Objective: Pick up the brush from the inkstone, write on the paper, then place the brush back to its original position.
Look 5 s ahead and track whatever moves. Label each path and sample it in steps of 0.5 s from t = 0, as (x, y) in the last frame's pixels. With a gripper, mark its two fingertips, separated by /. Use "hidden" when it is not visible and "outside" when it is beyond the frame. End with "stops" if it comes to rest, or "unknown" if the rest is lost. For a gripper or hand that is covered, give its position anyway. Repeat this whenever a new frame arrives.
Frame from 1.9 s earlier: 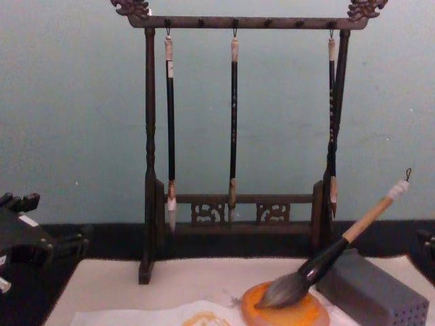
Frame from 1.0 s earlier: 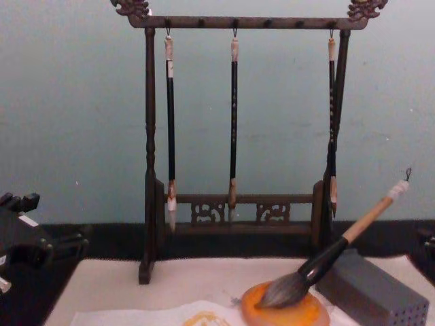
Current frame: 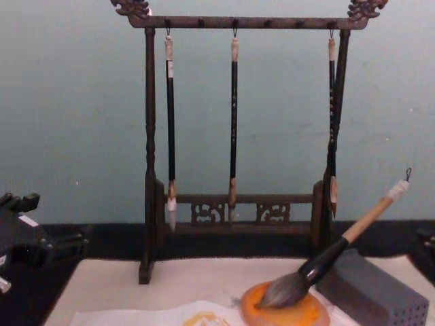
right gripper: (428, 249)/(419, 236) (428, 249)/(419, 236) (426, 247)/(417, 232) (424, 241)/(408, 222) (416, 236)/(393, 209) (404, 232)/(377, 201) (392, 228)/(362, 193) (386, 226)/(354, 190) (384, 226)/(352, 191) (379, 221)/(355, 196) (369, 207)/(362, 203)

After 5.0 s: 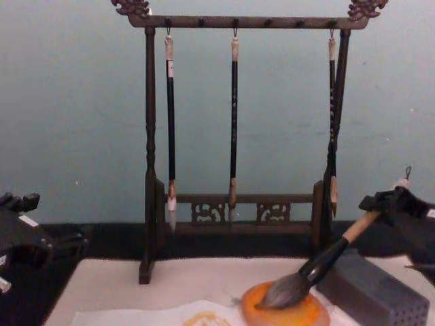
large calligraphy brush: (331, 253) (331, 253) (332, 231) (334, 209) (355, 197) (384, 203) (384, 215) (379, 232) (378, 245) (378, 257) (378, 270)
right gripper: (369, 207)/(362, 203) (366, 203)/(364, 200) (361, 174)/(363, 171) (352, 148)/(360, 146) (364, 134)/(374, 132) (386, 142)/(399, 137) (380, 158)/(394, 148) (371, 179)/(384, 164) (366, 193)/(379, 176) (366, 206)/(379, 187) (367, 219)/(379, 199)

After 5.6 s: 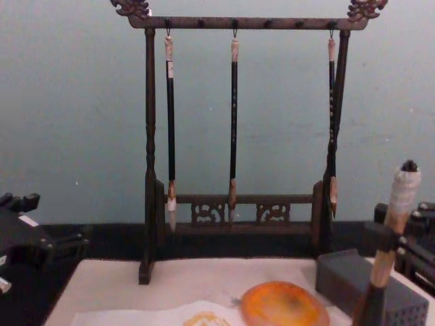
large calligraphy brush: (379, 285) (376, 277) (374, 255) (376, 222) (381, 190) (367, 191) (350, 203) (340, 213) (337, 223) (334, 234) (336, 238)
right gripper: (368, 234)/(380, 213) (368, 227)/(378, 208) (368, 204)/(379, 186) (379, 162)/(392, 149) (396, 123)/(409, 120) (389, 129)/(398, 130) (376, 144)/(383, 143) (366, 157)/(371, 155) (364, 166)/(370, 165) (362, 175)/(368, 174) (365, 181)/(370, 179)

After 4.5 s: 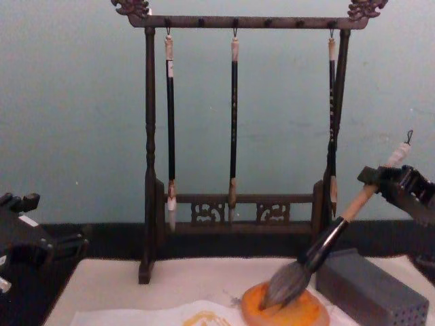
large calligraphy brush: (334, 234) (336, 238) (337, 243) (339, 246) (339, 247) (339, 251) (339, 255) (340, 256) (340, 258) stops
right gripper: (362, 175)/(368, 174) (365, 181)/(370, 179) (367, 187)/(373, 185) (368, 191)/(374, 190) (368, 193)/(374, 192) (383, 213)/(362, 184) (392, 223)/(361, 181) (399, 225)/(367, 184) (411, 223)/(380, 183) (428, 214)/(402, 174) (411, 221)/(393, 190)

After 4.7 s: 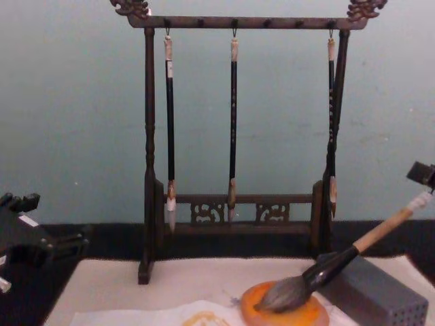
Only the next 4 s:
right gripper: (434, 211)/(411, 171) (395, 228)/(381, 202) (362, 242)/(356, 227) stops

